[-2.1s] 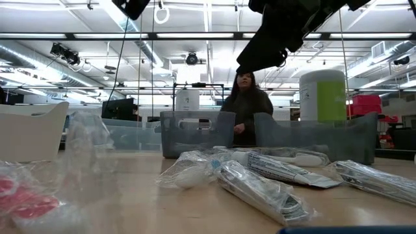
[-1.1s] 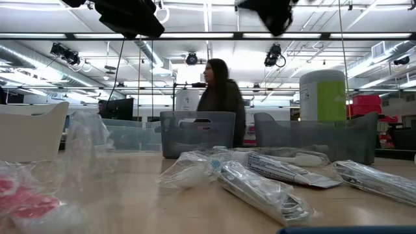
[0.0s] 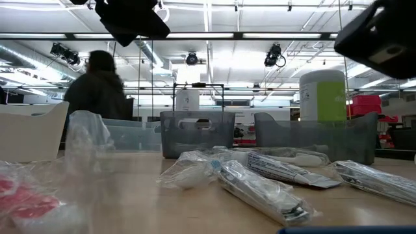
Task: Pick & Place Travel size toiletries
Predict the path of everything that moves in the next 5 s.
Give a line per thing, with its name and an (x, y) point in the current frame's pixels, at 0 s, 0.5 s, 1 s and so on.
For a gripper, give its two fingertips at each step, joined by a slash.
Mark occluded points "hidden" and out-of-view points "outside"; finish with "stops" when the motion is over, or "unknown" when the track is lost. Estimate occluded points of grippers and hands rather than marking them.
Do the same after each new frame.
dark blue razor: (351, 231) (363, 231) (396, 224) (297, 160) (212, 106) (186, 97) (176, 94) (172, 92) (168, 90) (159, 78) (155, 74)
robot's left gripper: (166, 33)/(153, 5) (164, 31)/outside (163, 31)/outside (168, 30)/outside (188, 41)/(184, 26) (172, 80)/(169, 73) (172, 87)/(170, 82) (164, 91)/(161, 88) (161, 94)/(158, 91) (160, 84)/(155, 80) (128, 53)/(120, 44)
robot's right gripper: outside outside outside (293, 110)/(288, 109) (220, 113)/(220, 112) (193, 105)/(194, 104) (183, 101)/(184, 100) (177, 97)/(178, 97) (174, 95)/(175, 95) (169, 91)/(170, 91) (163, 83)/(164, 83)

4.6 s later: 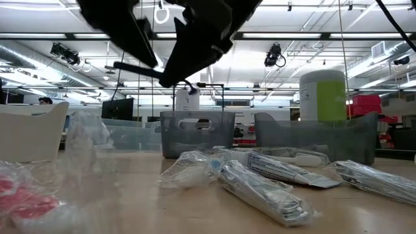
dark blue razor: (157, 75) (154, 73) (155, 70) (156, 67) (148, 70) (128, 79) (77, 49) (24, 64) hidden hidden hidden
robot's left gripper: (155, 66)/(148, 59) (125, 68)/(118, 60) (131, 75)/(125, 69) (138, 65)/(135, 61) (135, 69)/(133, 66) (113, 76)/(112, 75) (66, 46)/(65, 45) outside outside outside (76, 9)/outside
robot's right gripper: (164, 85)/(166, 85) (159, 81)/(161, 81) (144, 67)/(146, 69) (144, 68)/(146, 69) (148, 73)/(152, 75) (199, 59)/(202, 61) (250, 56)/(251, 58) (273, 78)/(273, 75) (260, 77)/(260, 76) (250, 72)/(251, 73) (244, 68)/(245, 70)

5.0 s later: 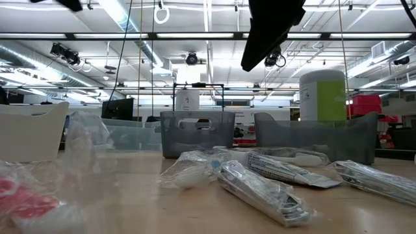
wrapped red and white toothbrush: (36, 198) (36, 198) (46, 190) (55, 185) (87, 184) (87, 184) (87, 184) (87, 184) (87, 184) (87, 184) (100, 183)
wrapped metal nail clipper: hidden hidden hidden hidden (31, 87) (122, 65) (107, 117) (98, 141) (96, 144) stops
robot's left gripper: (76, 9)/outside outside outside outside (47, 94)/(35, 94) (120, 67)/(121, 69) (101, 128)/(104, 131) (107, 127)/(111, 131) (161, 92)/(165, 91) (155, 71)/(146, 63) (130, 153)/(95, 161)
robot's right gripper: (244, 68)/(245, 70) (244, 67)/(245, 70) (243, 67)/(244, 69) (243, 67)/(244, 69) (243, 67)/(244, 69) (243, 67)/(243, 69) (243, 67)/(243, 69) (243, 67)/(243, 69) (242, 66)/(242, 69) (239, 65)/(240, 68) (236, 63)/(237, 66)

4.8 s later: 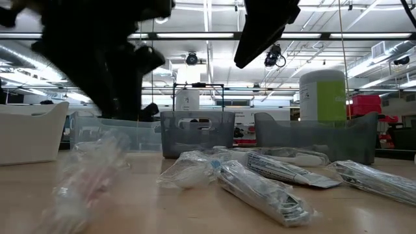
wrapped red and white toothbrush: (87, 184) (127, 178) (185, 148) (196, 80) (204, 102) (200, 132) (199, 138) (198, 142) stops
wrapped metal nail clipper: (265, 193) (268, 193) (280, 193) (291, 187) stops
robot's left gripper: (136, 118)/(112, 116) (129, 165)/(92, 176) (114, 159)/(100, 162) (157, 72)/(153, 72) (182, 105)/(187, 105) (179, 117)/(187, 116) (180, 111)/(189, 105) (167, 42)/(165, 32) (170, 47)/(165, 41) (189, 29)/(186, 21) (189, 29)/(186, 21)
robot's right gripper: (237, 64)/(239, 67) (236, 62)/(236, 65) (243, 65)/(242, 68) (311, 81)/(306, 84) (343, 73)/(333, 75) (344, 73)/(334, 75) (339, 73)/(329, 74) (313, 70)/(309, 69) (360, 58)/(354, 58) (399, 86)/(401, 89) outside

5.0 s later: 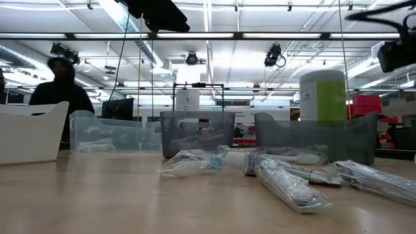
small white toothpaste tube: hidden hidden hidden (386, 82) (287, 80) (294, 122) hidden hidden hidden hidden hidden
robot's left gripper: (189, 29)/(186, 21) (189, 29)/(186, 21) (189, 29)/(186, 21) (188, 29)/(186, 20) (188, 30)/(186, 20) (188, 30)/(187, 19) (212, 29)/(214, 13) (224, 89)/(229, 73) (218, 103)/(225, 93) (212, 112)/(218, 102) (206, 159)/(216, 155)
robot's right gripper: outside outside outside (404, 117)/(397, 127) (276, 71)/(279, 73) (282, 115)/(284, 115) (259, 81)/(262, 87) (259, 81)/(260, 84) (249, 65)/(252, 68) (249, 66)/(252, 70) (253, 70)/(253, 77)

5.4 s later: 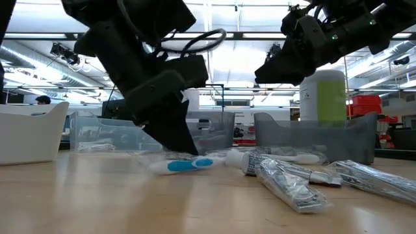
wrapped blue and white toothbrush: (187, 163) (177, 161) (175, 161) (179, 139) (196, 84) (198, 91) (197, 112) (195, 134) (195, 138) stops
robot's left gripper: (187, 170)/(189, 173) (191, 139)/(195, 137) (193, 170)/(202, 169) (174, 163)/(175, 163) (203, 62)/(204, 62) (213, 117)/(215, 117) (207, 111)/(214, 111) (191, 42)/(192, 36) outside outside (161, 43)/(153, 37)
robot's right gripper: (255, 75)/(255, 81) (258, 81)/(258, 86) (260, 86)/(260, 91) (260, 86)/(260, 91) (260, 86)/(260, 91) (261, 87)/(260, 91) (264, 92)/(263, 96) (265, 92)/(266, 99) (266, 86)/(268, 97) (262, 1)/(255, 19) (283, 22)/(282, 38)

